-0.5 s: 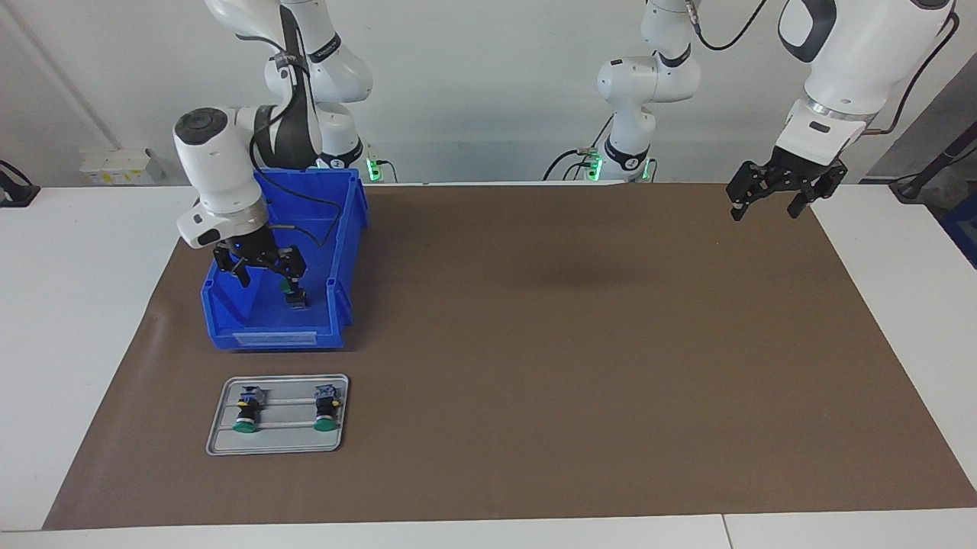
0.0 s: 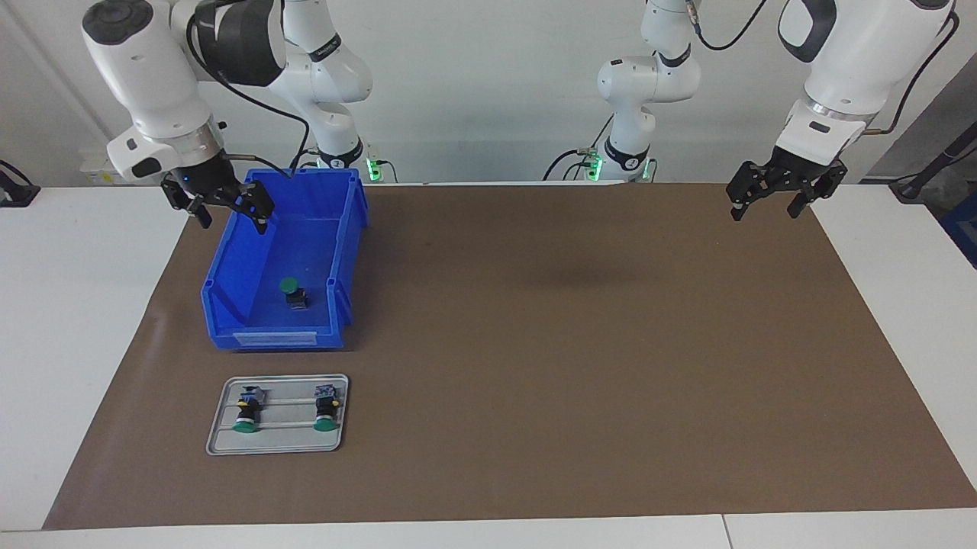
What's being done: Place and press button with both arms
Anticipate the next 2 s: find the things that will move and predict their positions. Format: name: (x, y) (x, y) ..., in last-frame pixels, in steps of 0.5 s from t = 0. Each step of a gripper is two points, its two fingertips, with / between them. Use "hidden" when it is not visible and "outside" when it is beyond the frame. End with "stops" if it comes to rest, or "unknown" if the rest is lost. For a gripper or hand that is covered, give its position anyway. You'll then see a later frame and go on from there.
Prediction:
robot's right gripper: (209, 224)/(260, 230) (187, 190)/(243, 196) (194, 194)/(248, 201) (197, 195)/(252, 201) (202, 195)/(257, 200)

